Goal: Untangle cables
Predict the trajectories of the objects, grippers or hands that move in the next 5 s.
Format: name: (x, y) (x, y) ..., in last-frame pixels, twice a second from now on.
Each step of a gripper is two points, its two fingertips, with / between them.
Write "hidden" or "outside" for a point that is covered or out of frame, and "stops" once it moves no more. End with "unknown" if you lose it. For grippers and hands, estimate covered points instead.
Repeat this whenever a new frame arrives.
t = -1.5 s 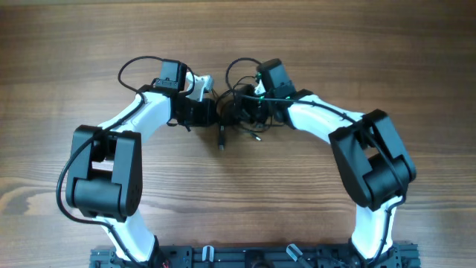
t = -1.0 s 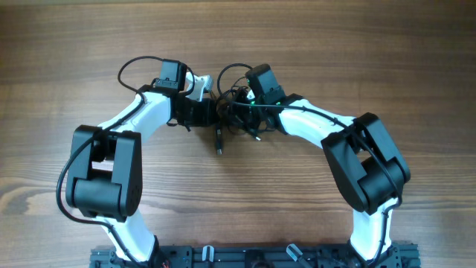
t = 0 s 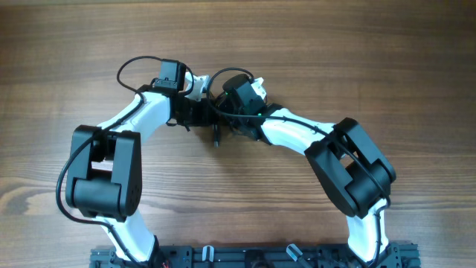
tangled black cables: (231, 115) (230, 113) (229, 112) (236, 97) (237, 96) (234, 107) (233, 107) (234, 106) (229, 106) (225, 107) (225, 109)
robot's left gripper: (218, 118)/(218, 118) (217, 117)/(217, 117) (216, 116)/(216, 116) (218, 110)/(218, 110) (209, 108)/(209, 108) (196, 108)/(196, 108) (198, 107)/(198, 107) (201, 97)/(201, 97) (211, 93)/(211, 93) (214, 91)/(214, 91) (200, 94)/(208, 86)
robot's right gripper: (220, 103)/(228, 111) (220, 97)/(227, 104) (232, 100)/(232, 100) (233, 69)/(233, 69) (249, 89)/(249, 90) (270, 102)/(270, 102) (271, 104)/(286, 108) (243, 101)/(254, 100) (210, 108)/(227, 95) (211, 100)/(225, 91) (224, 98)/(224, 98)

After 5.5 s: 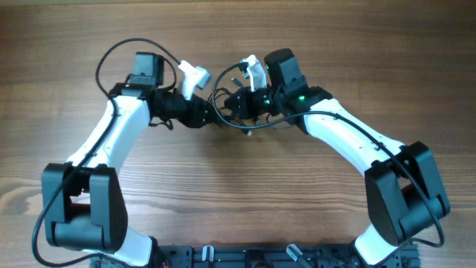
robot's left gripper: (211, 108)/(219, 114) (216, 114)/(225, 121) (221, 109)/(223, 111) (198, 112)/(210, 118) (199, 118)/(211, 125) (209, 116)/(218, 122) (215, 111)/(215, 111) (199, 113)/(213, 115) (207, 114)/(217, 114) (208, 103)/(217, 102) (206, 95)/(208, 92)
robot's right gripper: (226, 103)/(226, 103) (239, 100)/(239, 100) stops

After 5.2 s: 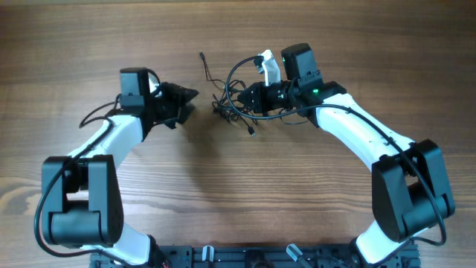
robot's left gripper: (195, 105)/(198, 93) (207, 112)/(208, 103) (213, 105)/(213, 104) (213, 109)/(214, 100) (220, 93)/(220, 93) (210, 84)/(210, 84) (172, 88)/(172, 88) (154, 114)/(157, 91) (196, 100)/(207, 94) (208, 105)/(211, 103) (182, 116)/(184, 115)
robot's right gripper: (239, 98)/(239, 98) (239, 98)/(239, 98) (239, 98)/(239, 98) (239, 99)/(240, 99) (240, 100)/(240, 100) (242, 97)/(242, 97) (252, 95)/(252, 95) (240, 95)/(260, 94) (256, 89)/(262, 91) (251, 101)/(254, 102) (247, 115)/(251, 115)

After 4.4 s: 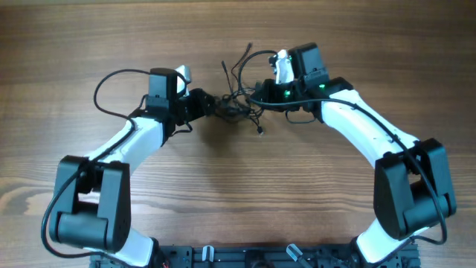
tangled black cables: (237, 101) (236, 105) (235, 109) (236, 115) (217, 116) (213, 116) (216, 116) (218, 113) (214, 104) (211, 100) (209, 99)
robot's left gripper: (206, 103)/(213, 99) (194, 117)/(196, 116) (176, 116)/(185, 107) (219, 111)/(225, 109) (187, 113)/(189, 112) (185, 113)/(201, 107) (197, 118)/(199, 117) (199, 98)/(199, 98) (193, 82)/(193, 82) (200, 86)/(200, 86) (186, 86)/(186, 86)
robot's right gripper: (251, 99)/(254, 99) (252, 111)/(256, 112) (227, 114)/(234, 114) (264, 91)/(281, 97) (263, 95)/(281, 102) (256, 95)/(275, 100) (242, 91)/(260, 93) (233, 103)/(239, 103) (223, 107)/(232, 114) (228, 102)/(230, 104) (236, 110)/(236, 111)

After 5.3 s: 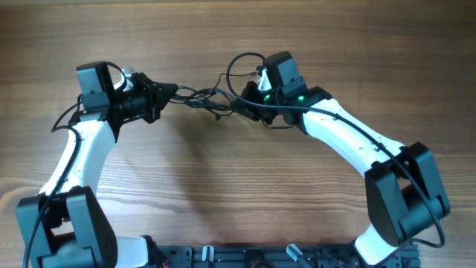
tangled black cables: (208, 99) (214, 111) (222, 120) (227, 124) (230, 132) (225, 137) (222, 137) (225, 133) (226, 131) (213, 119) (209, 98)
robot's left gripper: (176, 87)/(176, 87) (206, 93)/(206, 93) (201, 117)/(202, 117) (196, 121)/(220, 106) (215, 146)/(236, 139) (205, 152)/(217, 148) (206, 129)/(228, 129) (230, 159)/(249, 172) (219, 152)/(235, 162) (221, 147)/(222, 147) (210, 99)/(211, 99)
robot's right gripper: (231, 105)/(232, 105) (224, 102)/(224, 102) (241, 118)/(241, 119) (245, 120)/(247, 121) (249, 118)/(253, 120) (247, 115)/(256, 119) (269, 112)/(280, 118) (287, 106)/(299, 113) (286, 106)/(299, 113) (284, 105)/(293, 109) (263, 97)/(269, 99)

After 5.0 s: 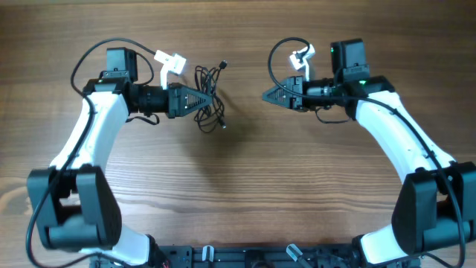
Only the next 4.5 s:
tangled black cables: (209, 98) (214, 93) (217, 95) (214, 95) (183, 90) (184, 90) (194, 88) (201, 90) (201, 89) (197, 87)
robot's left gripper: (210, 99)/(211, 99) (214, 95)/(214, 95) (214, 94)/(214, 94) (206, 91)/(206, 91) (169, 82)/(169, 82) (177, 84)/(177, 84) (192, 83)/(192, 83) (198, 84)/(198, 84) (198, 84)/(198, 84) (193, 83)/(193, 83)
robot's right gripper: (263, 97)/(269, 99) (221, 106)/(229, 97) (217, 94)/(226, 83) (231, 100)/(231, 100) (247, 103)/(248, 102) (235, 103)/(256, 99) (246, 95)/(254, 98) (217, 104)/(224, 114) (208, 97)/(213, 108) (204, 94)/(204, 94)

